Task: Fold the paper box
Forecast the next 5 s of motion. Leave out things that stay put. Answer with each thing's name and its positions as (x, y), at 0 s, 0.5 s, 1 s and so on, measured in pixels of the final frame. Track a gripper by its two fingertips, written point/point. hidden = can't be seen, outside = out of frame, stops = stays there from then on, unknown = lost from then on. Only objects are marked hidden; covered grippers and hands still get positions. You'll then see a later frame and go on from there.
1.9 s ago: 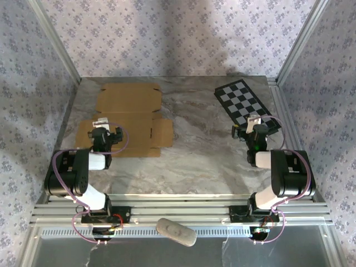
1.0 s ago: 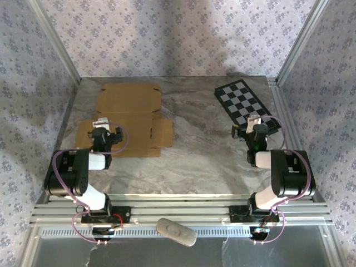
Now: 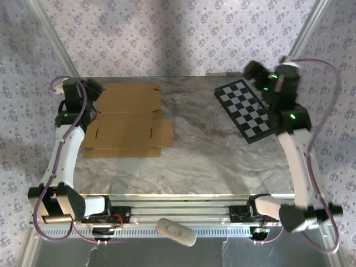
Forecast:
brown cardboard box: (127, 122) (130, 123) (132, 125) (134, 126) (145, 131) (152, 134) (152, 134) (152, 133) (153, 130) (154, 126) (154, 120)
robot's left gripper: (85, 99)/(95, 85) (136, 143)/(141, 139) (168, 149)/(174, 147) (127, 139)/(133, 134) (151, 154)/(157, 152) (145, 146)/(153, 141) (116, 171)/(123, 161) (119, 172)/(123, 161) (118, 161)/(119, 158) (116, 151)/(116, 151) (114, 141)/(114, 141)
robot's right gripper: (251, 66)/(269, 79) (174, 125)/(186, 128) (192, 118)/(204, 123) (182, 121)/(193, 125) (188, 116)/(200, 121) (197, 120)/(209, 126) (194, 124)/(205, 129) (193, 124)/(204, 129) (193, 124)/(204, 130) (194, 122)/(205, 128) (182, 132)/(196, 131)

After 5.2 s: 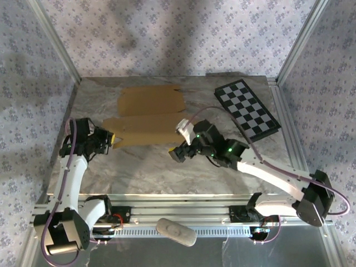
brown cardboard box: (154, 117) (154, 117) (155, 101) (164, 81) (169, 86) (168, 105) (166, 124) (164, 135) (162, 137) (162, 139) (164, 142)
robot's left gripper: (113, 137)/(113, 137) (114, 136)/(114, 136) (107, 124)/(110, 112) (73, 98)/(77, 83) (91, 100)/(95, 87) (123, 110)/(130, 100) (125, 106)/(132, 95) (133, 93)/(138, 84) (136, 101)/(141, 92) (142, 105)/(146, 99) (142, 105)/(142, 105)
robot's right gripper: (171, 149)/(185, 133) (161, 151)/(164, 132) (157, 122)/(157, 121) (190, 80)/(191, 80) (211, 100)/(212, 100) (204, 102)/(204, 101) (185, 104)/(186, 104) (173, 106)/(173, 105) (171, 107)/(171, 107) (170, 108)/(170, 108) (167, 112)/(172, 103)

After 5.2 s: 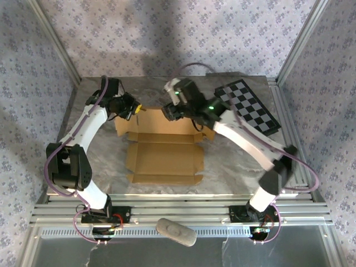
brown cardboard box: (165, 144) (163, 142) (161, 143) (165, 139) (175, 121) (179, 120) (181, 123) (183, 122) (184, 119) (186, 118) (188, 119)
robot's left gripper: (140, 108)/(140, 107) (140, 103)/(140, 103) (140, 104)/(140, 104) (134, 105)/(138, 95) (126, 129)/(127, 126) (130, 128)/(133, 124) (135, 124)/(137, 121) (139, 125)/(140, 123) (142, 121)/(142, 118) (151, 115)/(151, 111) (155, 111)/(157, 106)
robot's right gripper: (167, 109)/(179, 101) (168, 109)/(174, 119) (169, 101)/(170, 109) (176, 102)/(176, 102) (188, 91)/(188, 91) (191, 91)/(191, 91) (190, 92)/(190, 93) (191, 91)/(191, 91) (198, 85)/(198, 86) stops

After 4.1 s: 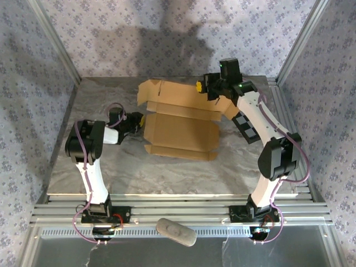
brown cardboard box: (185, 118) (186, 119) (188, 119) (191, 119) (192, 119) (191, 124) (190, 134) (190, 134) (190, 133) (190, 137) (189, 140)
robot's left gripper: (144, 119)/(144, 116) (151, 113)/(151, 109) (157, 112)/(159, 106) (160, 116)/(164, 112) (160, 124)/(165, 120) (136, 113)/(142, 108) (130, 120)/(134, 117) (133, 122)/(143, 122) (141, 120)/(145, 120) (144, 122)/(149, 121) (118, 120)/(127, 113)
robot's right gripper: (198, 86)/(198, 86) (199, 86)/(199, 86) (199, 87)/(199, 87) (200, 88)/(200, 89) (201, 89)/(201, 89) (199, 93)/(199, 93) (192, 99)/(192, 99) (191, 98)/(191, 98) (190, 97)/(190, 97) (188, 101)/(189, 101) (188, 103)/(188, 103)

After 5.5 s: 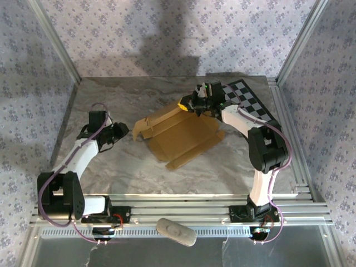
brown cardboard box: (180, 132) (182, 130) (186, 131) (187, 132) (186, 132) (184, 133) (183, 132) (182, 130) (179, 129) (174, 128) (171, 127)
robot's left gripper: (123, 133)/(127, 130) (132, 132)/(139, 130) (142, 133)/(150, 132) (148, 131)/(157, 131) (149, 128)/(158, 127) (145, 128)/(153, 126) (147, 124)/(150, 123) (148, 120)/(149, 119) (147, 118)/(148, 117) (136, 121)/(137, 121) (136, 121)/(137, 121)
robot's right gripper: (179, 104)/(179, 104) (177, 101)/(177, 101) (176, 100)/(176, 100) (176, 100)/(176, 100) (175, 100)/(175, 100) (178, 104)/(178, 104) (179, 104)/(179, 104) (179, 103)/(179, 103) (179, 102)/(180, 105) (208, 84)/(212, 92) (191, 90)/(197, 96)

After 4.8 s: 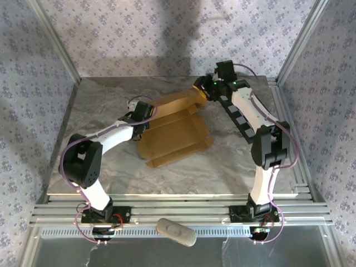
brown cardboard box: (171, 127) (172, 128) (172, 128) (172, 128) (171, 127) (170, 117) (174, 101) (179, 98) (179, 95) (178, 95) (178, 99)
robot's left gripper: (136, 121)/(136, 121) (136, 121)/(137, 121) (136, 121)/(137, 121) (136, 121)/(137, 121) (134, 119)/(135, 119) (130, 112)/(131, 112) (133, 100)/(133, 99) (136, 102)/(137, 101) stops
robot's right gripper: (195, 86)/(200, 93) (189, 91)/(196, 96) (190, 88)/(198, 93) (185, 92)/(190, 96) (187, 92)/(187, 92) (210, 69)/(215, 78) (223, 81)/(226, 89) (211, 80)/(215, 88) (202, 76)/(207, 85) (193, 73)/(197, 80) (196, 78)/(196, 78)

